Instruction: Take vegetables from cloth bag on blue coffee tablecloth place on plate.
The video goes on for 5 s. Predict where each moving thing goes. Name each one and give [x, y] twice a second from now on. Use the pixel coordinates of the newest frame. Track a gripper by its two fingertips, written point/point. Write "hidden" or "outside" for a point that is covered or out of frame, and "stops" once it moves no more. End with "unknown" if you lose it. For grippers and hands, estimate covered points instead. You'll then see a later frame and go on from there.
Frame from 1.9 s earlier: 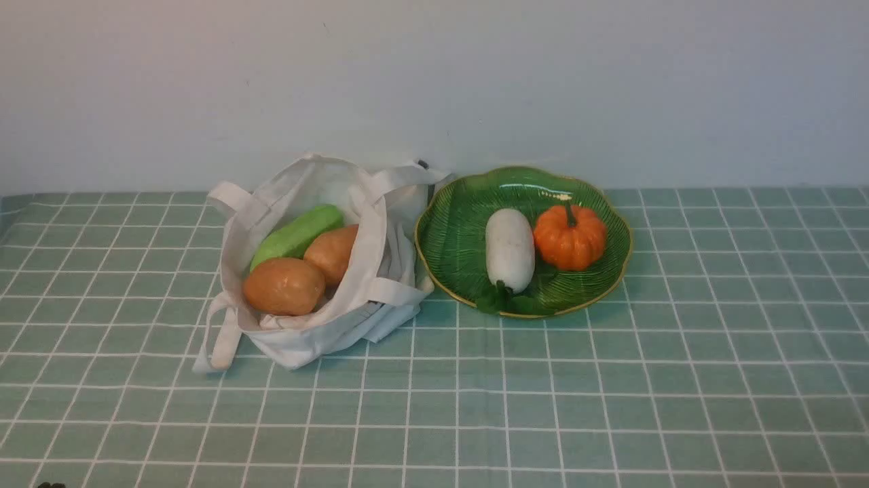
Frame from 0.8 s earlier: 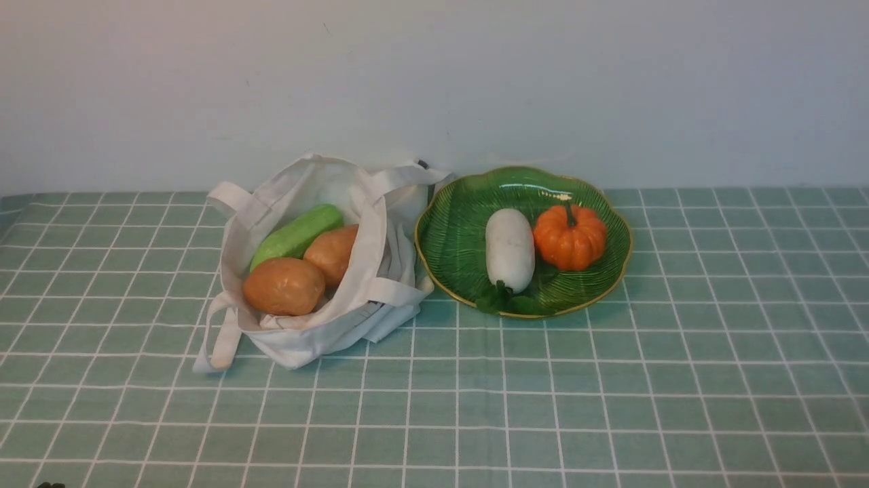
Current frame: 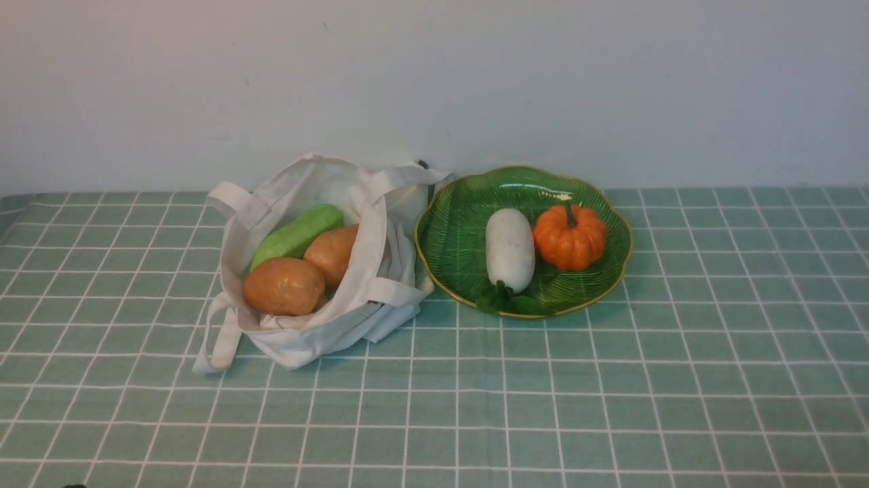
robot's left gripper: outside [145, 462]/[145, 462] [191, 408]/[191, 408] [168, 323]/[175, 322] [244, 264]/[301, 278] [268, 255]/[323, 278] [281, 273]/[318, 290] [286, 230]/[286, 230] [267, 267]/[312, 268] [262, 259]/[319, 237] [272, 288]/[318, 263]

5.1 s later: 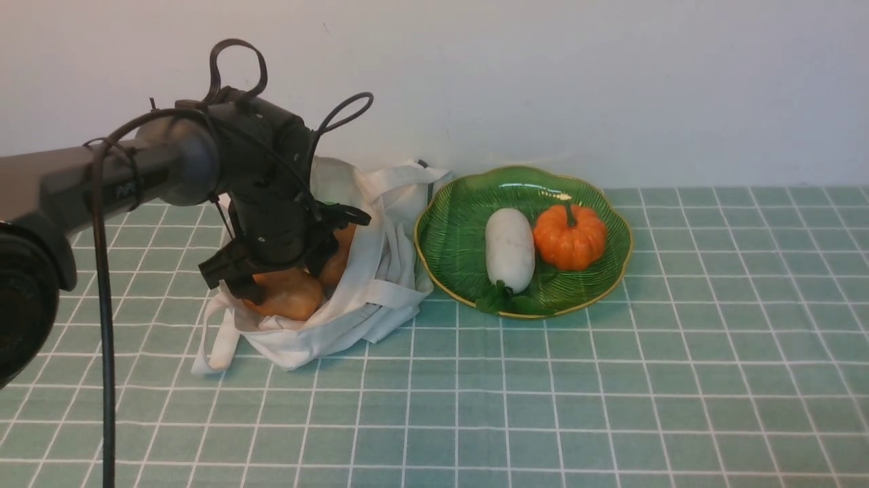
brown potato: [282, 291] [285, 274] [291, 230] [399, 196] [444, 235] [462, 250] stops
robot's left gripper: [273, 289]/[319, 265] [278, 289]/[321, 271] [278, 230]/[328, 222] [390, 172]/[441, 164] [452, 219]/[499, 217] [449, 183]/[510, 181] [486, 17]/[486, 17] [320, 217]/[320, 217] [251, 396]/[251, 396] [231, 391]/[231, 391] [193, 413]/[193, 413]

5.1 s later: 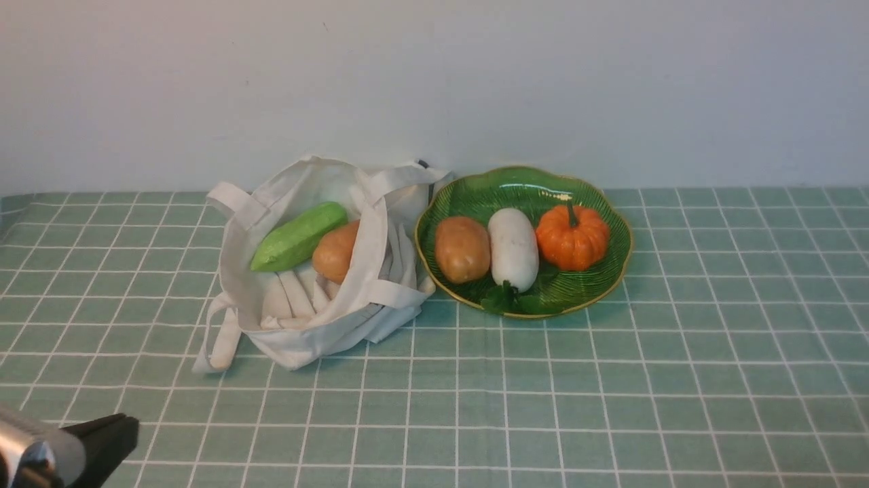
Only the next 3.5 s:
robot's left gripper: [157, 424]/[157, 424] outside outside outside stops

